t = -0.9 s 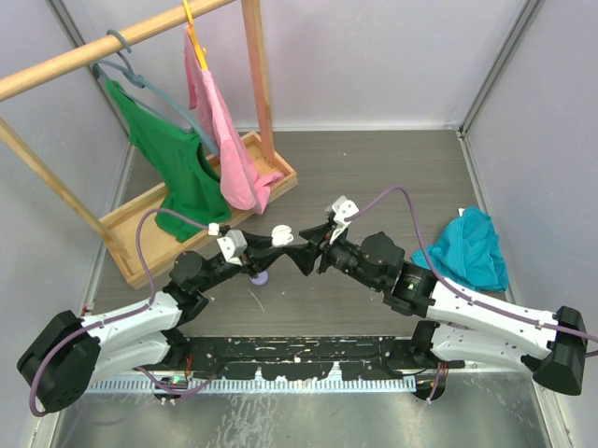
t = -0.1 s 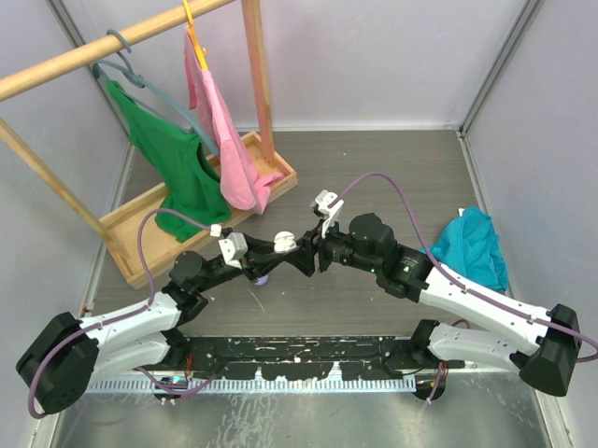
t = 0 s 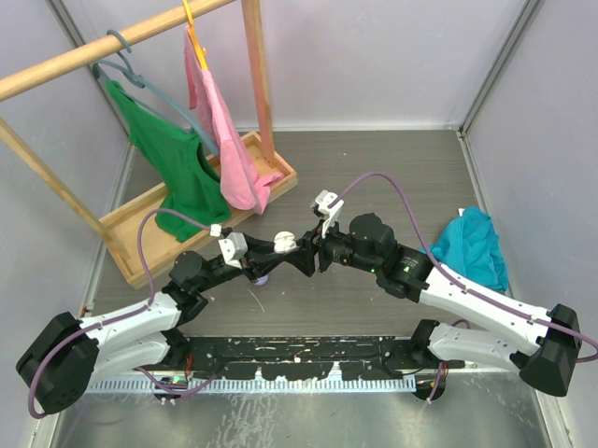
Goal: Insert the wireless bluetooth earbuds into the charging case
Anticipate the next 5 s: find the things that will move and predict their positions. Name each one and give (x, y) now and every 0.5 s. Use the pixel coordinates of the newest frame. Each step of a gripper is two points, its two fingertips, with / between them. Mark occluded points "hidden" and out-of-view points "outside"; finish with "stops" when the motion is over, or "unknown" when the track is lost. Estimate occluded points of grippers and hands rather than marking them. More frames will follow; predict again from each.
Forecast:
white earbud charging case: (285, 243) (285, 243) (285, 244) (286, 244) (288, 253) (291, 263) (291, 262) (285, 262) (275, 265) stops
robot's left gripper: (287, 246)/(290, 252) (286, 246)/(290, 253) (286, 247)/(290, 254) (288, 248)/(291, 255) (289, 256)/(291, 262) (292, 264)/(294, 271) (293, 264)/(295, 271) (289, 255)/(292, 260) (273, 271)/(279, 271) (277, 272)/(283, 271) (269, 277)/(284, 272)
robot's right gripper: (284, 257)/(295, 243) (285, 254)/(297, 241) (280, 260)/(289, 250) (273, 261)/(282, 250) (274, 249)/(285, 234) (280, 262)/(289, 247) (284, 270)/(290, 254) (298, 264)/(309, 247) (326, 249)/(346, 238) (335, 244)/(356, 236) (337, 243)/(358, 236)

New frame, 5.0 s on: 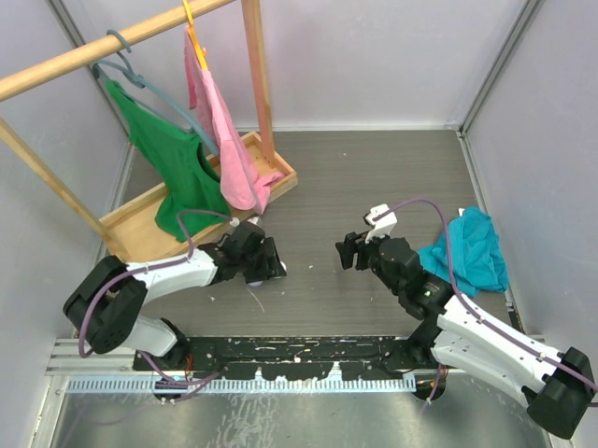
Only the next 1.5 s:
robot's left gripper: (268, 277)/(284, 272) (235, 265)/(260, 258) (175, 268)/(203, 260) (156, 274)/(185, 268)
robot's right gripper: (337, 244)/(359, 236) (358, 238)/(389, 235) (390, 237)/(425, 241) (397, 237)/(430, 243)

